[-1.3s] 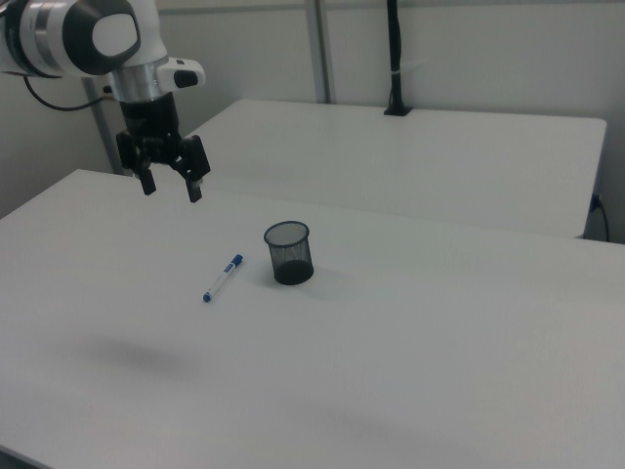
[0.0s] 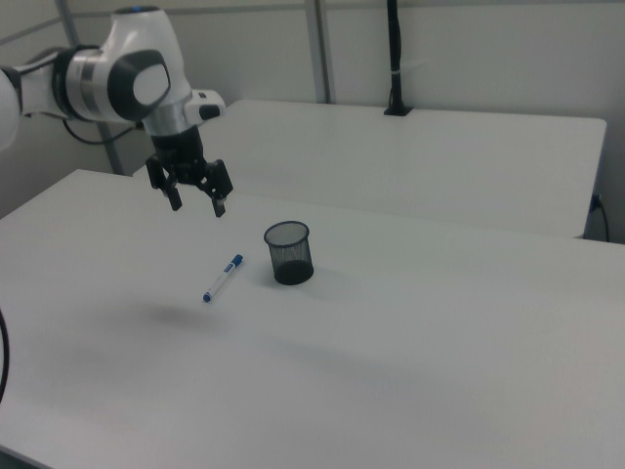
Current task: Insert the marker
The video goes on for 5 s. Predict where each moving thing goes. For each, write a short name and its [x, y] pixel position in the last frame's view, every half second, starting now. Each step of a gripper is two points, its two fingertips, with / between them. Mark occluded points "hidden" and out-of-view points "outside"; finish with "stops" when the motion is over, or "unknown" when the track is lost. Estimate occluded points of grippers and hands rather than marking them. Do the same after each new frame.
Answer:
blue and white marker: [223, 278] [223, 278] [223, 278] [223, 278] [222, 278] [221, 263] [225, 200] [274, 195] [290, 205] [294, 215] [294, 226]
gripper: [221, 214]/[181, 208] [226, 239]/[191, 233] [238, 251]/[208, 245] [246, 258]/[227, 255] [239, 266]/[230, 264] [240, 251]/[233, 250] [241, 179]/[234, 178] [292, 176]/[286, 175] [315, 187]/[309, 185] [309, 195]/[302, 192] [311, 189]/[284, 180]

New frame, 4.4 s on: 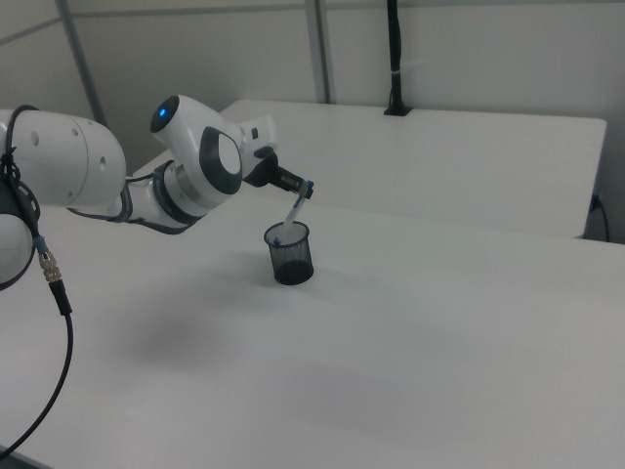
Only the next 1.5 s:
blue and white marker: [294, 213] [294, 224] [294, 235] [294, 244]
gripper: [310, 194]/[305, 191] [314, 194]/[289, 185] [279, 181]/[255, 172] [237, 186]/[212, 180]

